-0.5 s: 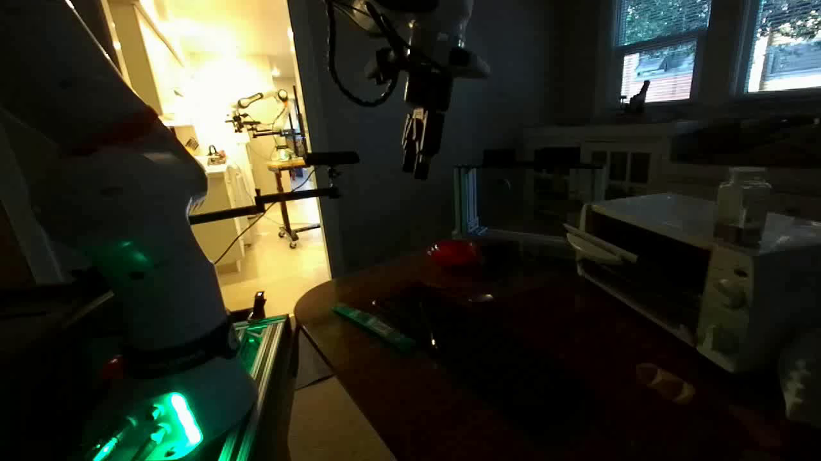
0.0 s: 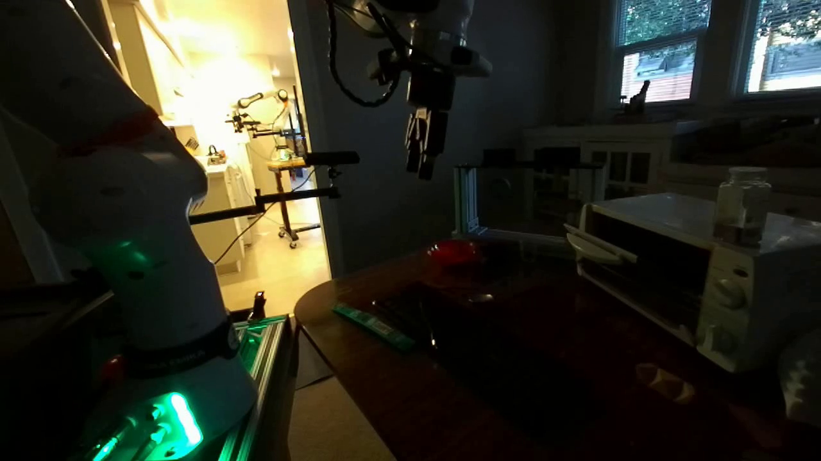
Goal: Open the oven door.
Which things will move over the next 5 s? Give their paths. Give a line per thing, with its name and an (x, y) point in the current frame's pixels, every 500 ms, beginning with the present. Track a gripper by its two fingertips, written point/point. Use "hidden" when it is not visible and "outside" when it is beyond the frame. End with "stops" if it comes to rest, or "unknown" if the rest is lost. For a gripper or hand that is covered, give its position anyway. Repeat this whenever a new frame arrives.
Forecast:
glass oven door with white handle: (625, 274) (625, 274) (625, 274) (625, 274) (625, 274) (625, 274) (623, 275) (620, 279) (614, 285) (606, 292) (600, 300)
black robot gripper: (425, 179)/(412, 172) (487, 185)/(475, 179) (549, 191)/(539, 186) (608, 197)/(599, 193) (620, 217)/(611, 213) (633, 238)/(623, 232) (639, 253)/(629, 246) (635, 260)/(625, 254) (623, 275)/(614, 268) (604, 295)/(596, 288) (592, 301)/(585, 294)

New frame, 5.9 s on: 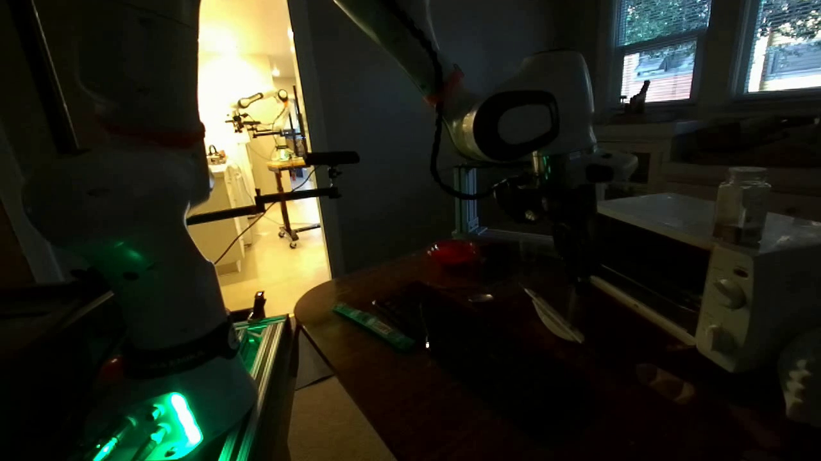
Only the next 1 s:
black robot gripper: (582, 288)/(576, 282) (559, 243)/(552, 239) (538, 190)/(521, 188)

